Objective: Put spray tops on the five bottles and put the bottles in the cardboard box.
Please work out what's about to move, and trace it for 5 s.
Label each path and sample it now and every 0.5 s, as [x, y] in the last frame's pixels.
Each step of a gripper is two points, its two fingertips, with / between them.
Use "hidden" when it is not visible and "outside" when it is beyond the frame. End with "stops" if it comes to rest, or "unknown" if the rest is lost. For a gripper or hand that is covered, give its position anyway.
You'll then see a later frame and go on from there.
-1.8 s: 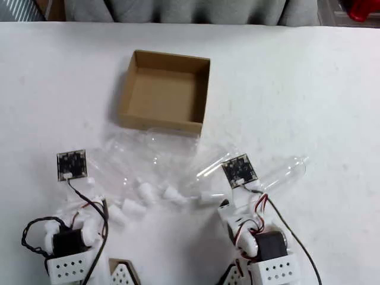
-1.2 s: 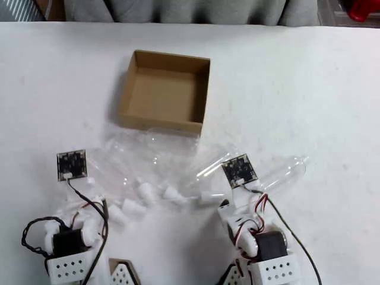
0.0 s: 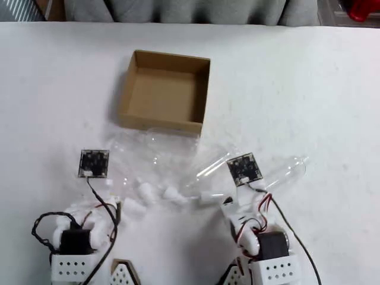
clear plastic bottle: [107, 170] [107, 170] [107, 170] [107, 170] [107, 170] [107, 170] [107, 170] [108, 171] [112, 172] [116, 174] [119, 175]
clear plastic bottle: [135, 158] [135, 158] [135, 158] [135, 158] [135, 158] [135, 158] [135, 158] [136, 157] [136, 155] [135, 152] [134, 150]
clear plastic bottle: [208, 168] [208, 168] [208, 168] [208, 168] [208, 168] [208, 168] [208, 168] [207, 167] [208, 164] [210, 160] [212, 157]
white spray top: [145, 188] [145, 188] [145, 188] hidden hidden [145, 188] [145, 188] [148, 187] [152, 185] [156, 183] [159, 181]
white spray top: [170, 193] [170, 193] [170, 193] [170, 193] [170, 193] [170, 193] [170, 193] [172, 191] [175, 187] [178, 184] [180, 181]
white spray top: [204, 198] [204, 198] [204, 198] [204, 198] [204, 198] [204, 198] [204, 198] [205, 195] [206, 191] [206, 188] [206, 186]
left gripper: [101, 199]/[109, 200] [102, 182]/[114, 195] [102, 174]/[114, 202] [103, 174]/[110, 214] [107, 169]/[109, 209] [112, 166]/[110, 205] [115, 159]/[112, 197] [121, 156]/[116, 191] [124, 157]/[121, 191] [125, 159]/[127, 193] [127, 161]/[133, 195]

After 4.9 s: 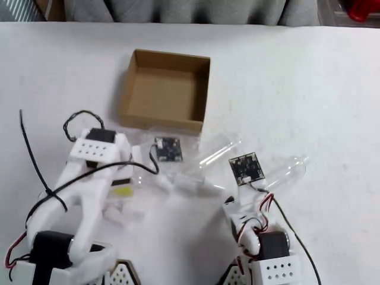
clear plastic bottle: [119, 175] [120, 176] [121, 178] [123, 178] [125, 178] [125, 177] [104, 160] [40, 148] hidden hidden hidden
white spray top: [108, 213] [107, 214] [104, 221] [102, 223] [101, 224] [101, 224] [101, 224] [101, 224] [101, 224] hidden hidden
white spray top: [126, 212] [126, 214] [125, 218] [125, 219] [125, 220] [125, 220] [125, 220] [125, 220] [125, 220] hidden hidden
left gripper: [126, 160]/[132, 194] [127, 164]/[136, 199] [128, 166]/[140, 202] [132, 165]/[144, 198] [135, 166]/[147, 194] [135, 166]/[145, 190] [114, 147]/[124, 168] [46, 132]/[60, 152] outside outside outside
right gripper: [232, 197]/[238, 195] [232, 197]/[238, 195] [232, 197]/[238, 195] [232, 197]/[238, 195] [232, 197]/[238, 195] [232, 197]/[238, 195] [232, 195]/[238, 194] [232, 193]/[238, 192] [211, 156]/[219, 150] [172, 179]/[179, 170] [132, 201]/[140, 191]

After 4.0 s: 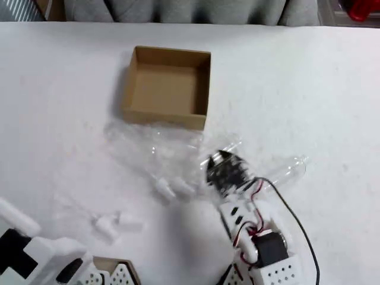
right gripper: [211, 156]/[219, 150] [172, 179]/[179, 170] [132, 201]/[140, 191] [93, 224]/[100, 211] [97, 238]/[104, 219] [101, 246]/[108, 224] [103, 242]/[110, 223] [105, 238]/[112, 221] [104, 236]/[112, 221] [103, 235]/[110, 222] [109, 222]/[116, 210]

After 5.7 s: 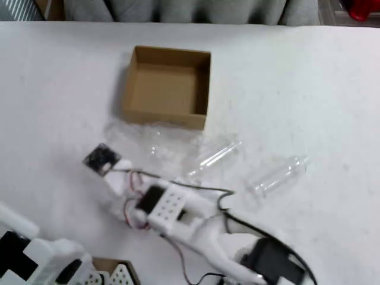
clear plastic bottle: hidden hidden [55, 162] [62, 163] [65, 163] [67, 163] [71, 162] [72, 162] stops
white spray top: hidden hidden hidden hidden hidden hidden [331, 205] [332, 206] [332, 206] [341, 200] [342, 205]
left gripper: outside outside [46, 154]/[74, 152] [53, 154]/[80, 153] [57, 154]/[83, 154] [59, 155]/[86, 154] [63, 152]/[90, 152] [64, 153]/[92, 153] stops
right gripper: [116, 205]/[124, 194] [198, 196]/[208, 194] [279, 187]/[291, 194] [321, 202]/[331, 211] [335, 202]/[345, 210] [341, 200]/[352, 206] [335, 214]/[348, 214] [335, 219]/[347, 215] [334, 219]/[347, 214] [344, 212]/[356, 206] [345, 216]/[357, 209]

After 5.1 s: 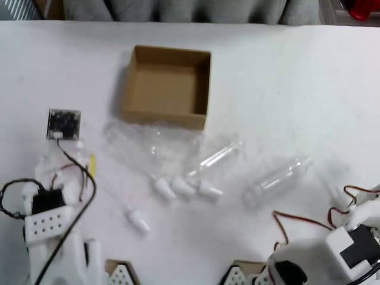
white spray top: [343, 205] [349, 202] [351, 194] [347, 186] [344, 179] [341, 172] hidden hidden hidden hidden hidden
right gripper: [346, 217]/[357, 210] [354, 211]/[363, 201] [357, 202]/[365, 191] [353, 195]/[360, 183] [349, 188]/[357, 176] [346, 180]/[354, 169] [365, 180]/[374, 170] [349, 172]/[360, 166] [331, 174]/[344, 172] [332, 177]/[345, 176] [337, 181]/[350, 181]

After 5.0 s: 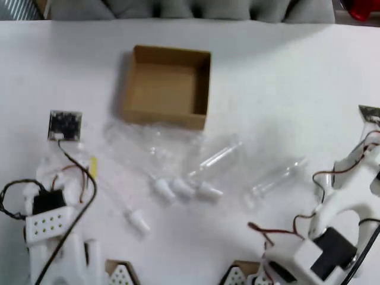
clear plastic bottle: [75, 164] [75, 164] [75, 164] [75, 164] [75, 164] [72, 160] [103, 140] [115, 137] [116, 144] [125, 147] [128, 148]
white spray top: hidden hidden hidden hidden hidden hidden hidden [275, 98] [231, 63] [175, 47] [150, 40]
left gripper: [67, 156]/[94, 157] [67, 156]/[94, 157] [67, 156]/[94, 157] [67, 156]/[94, 157] [68, 156]/[94, 157] [65, 150]/[92, 150] [97, 128]/[127, 130] [111, 123]/[147, 127] [111, 127]/[148, 130] [120, 131]/[157, 135] [123, 131]/[159, 137]
right gripper: [337, 181]/[350, 181] [331, 182]/[344, 183] [325, 183]/[338, 185] [320, 182]/[333, 185] [322, 178]/[335, 180] [306, 180]/[321, 183] [290, 146]/[305, 147] [264, 91]/[282, 90] [215, 52]/[239, 49] [158, 36]/[187, 29] [132, 31]/[160, 22]

